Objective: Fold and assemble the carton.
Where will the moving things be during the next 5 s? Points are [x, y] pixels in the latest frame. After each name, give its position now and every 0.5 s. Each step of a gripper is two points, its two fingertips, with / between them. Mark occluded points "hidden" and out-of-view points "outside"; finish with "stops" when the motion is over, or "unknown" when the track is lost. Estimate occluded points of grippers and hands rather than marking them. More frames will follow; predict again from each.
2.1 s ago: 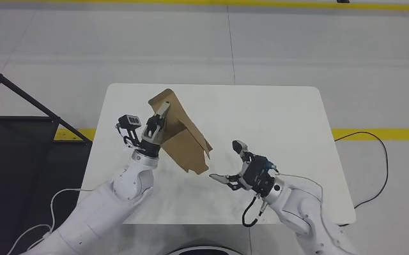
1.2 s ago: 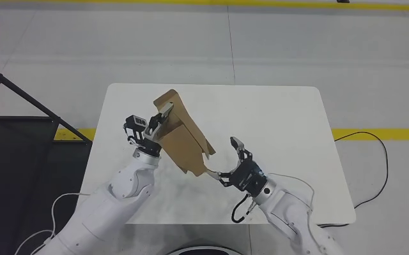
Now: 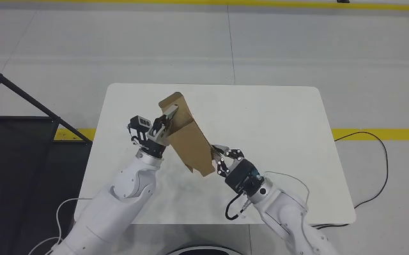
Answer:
brown cardboard carton: [187, 137] [195, 138] [205, 143] [212, 145] [212, 146] [215, 147] [216, 148] [213, 150] [209, 153] [206, 155] [202, 157]
robot's left gripper: [177, 104]/[176, 104] [180, 111]/[156, 97] [170, 112]/[142, 96] [151, 108]/[121, 96] [148, 121]/[121, 126] [171, 141]/[150, 152] [170, 138]/[149, 152] [182, 140]/[169, 182] [183, 143]/[176, 187] [185, 145]/[179, 189] [192, 159]/[190, 178]
robot's right gripper: [210, 146]/[211, 145] [217, 143]/[217, 142] [229, 138]/[229, 138] [230, 139]/[230, 139] [229, 139]/[230, 139] [236, 144]/[236, 143] [234, 145]/[235, 145] [229, 147]/[229, 147] [227, 147]/[227, 147] [223, 149]/[224, 149] [221, 150]/[221, 150]

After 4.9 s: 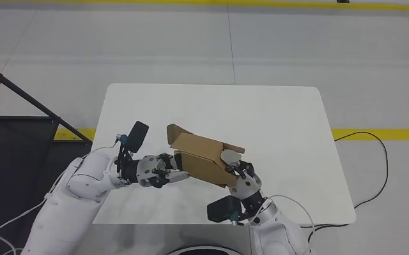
brown cardboard carton: [203, 157] [199, 159] [196, 154] [198, 144] [200, 143] [203, 143] [207, 143] [209, 142] [205, 141] [203, 140] [201, 138]
robot's left gripper: [191, 157]/[188, 179] [192, 168]/[192, 169] [188, 160]/[188, 161] [187, 145]/[187, 145] [187, 145]/[187, 145] [187, 145]/[187, 145] [189, 144]/[189, 144] [193, 141]/[193, 141] [192, 140]/[192, 140] [189, 141]/[189, 141] [184, 137]/[184, 138]
robot's right gripper: [221, 150]/[221, 150] [220, 151]/[222, 150] [220, 162]/[265, 142] [240, 164]/[292, 146] [240, 164]/[292, 146] [240, 164]/[292, 146] [239, 165]/[290, 142] [251, 171]/[290, 138] [250, 171]/[287, 139] [250, 185]/[266, 144] [262, 199]/[262, 149]

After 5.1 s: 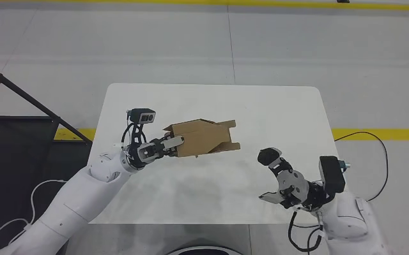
robot's right gripper: [262, 199]/[262, 149] [261, 230]/[239, 166] [246, 248]/[223, 178] [232, 206]/[220, 156] [227, 195]/[220, 148] [223, 184]/[219, 141] [221, 180]/[219, 139] [215, 176]/[218, 134] [209, 185]/[211, 142] [208, 188]/[208, 144] [229, 175]/[227, 131]

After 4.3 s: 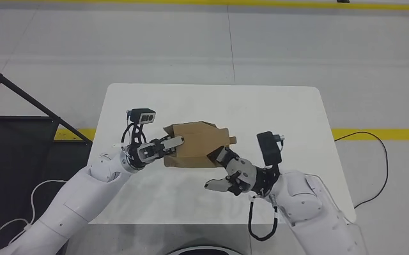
brown cardboard carton: [197, 145] [199, 143] [200, 140] [199, 140] [197, 140] [194, 141] [195, 140] [197, 138] [198, 136] stops
robot's right gripper: [207, 187]/[208, 144] [217, 181]/[216, 137] [242, 157]/[239, 117] [224, 147]/[222, 111] [220, 157]/[218, 118] [210, 164]/[210, 124] [210, 166]/[210, 125] [232, 166]/[221, 126] [224, 163]/[213, 128] [214, 167]/[206, 132] [257, 169]/[243, 120]

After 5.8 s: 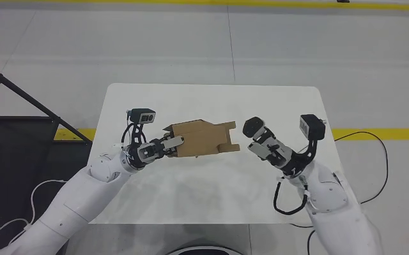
brown cardboard carton: [201, 138] [200, 139] [196, 139] [191, 140] [197, 139] [202, 139] [198, 133] [203, 145] [201, 150] stops
robot's left gripper: [184, 137]/[184, 137] [184, 137]/[184, 137] [184, 137]/[184, 137] [184, 137]/[184, 137] [184, 137]/[184, 137] [184, 129]/[183, 128] [179, 124]/[178, 124] [185, 137]/[184, 136] [190, 143]/[190, 143] stops
robot's right gripper: [251, 147]/[247, 121] [241, 157]/[230, 128] [228, 172]/[218, 135] [215, 168]/[210, 134] [234, 171]/[224, 133] [264, 188]/[245, 136] [264, 198]/[245, 144] [251, 204]/[233, 148] [243, 206]/[228, 149] [232, 204]/[223, 149] [225, 207]/[221, 149]

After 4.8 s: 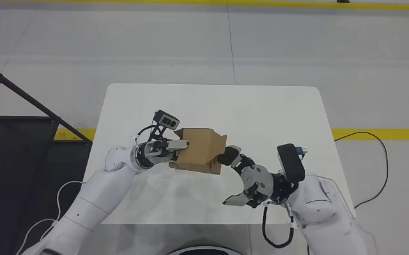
brown cardboard carton: [199, 150] [202, 149] [205, 148] [204, 151] [203, 145] [205, 142] [205, 143] [206, 142] [208, 144] [210, 149] [209, 152]
robot's left gripper: [190, 143]/[190, 143] [193, 143]/[192, 142] [194, 142]/[193, 142] [193, 149]/[193, 149] [191, 145]/[190, 145] [192, 141]/[192, 141] [197, 146]/[197, 146] [197, 146]/[197, 146] [196, 145]/[196, 145] [200, 148]/[199, 149] [201, 151]/[201, 151]
robot's right gripper: [226, 205]/[221, 149] [220, 206]/[220, 149] [230, 203]/[229, 147] [236, 190]/[234, 141] [252, 187]/[241, 145] [244, 193]/[232, 156] [239, 191]/[226, 155] [239, 192]/[227, 154] [247, 185]/[236, 152] [256, 181]/[239, 145] [244, 187]/[230, 149]

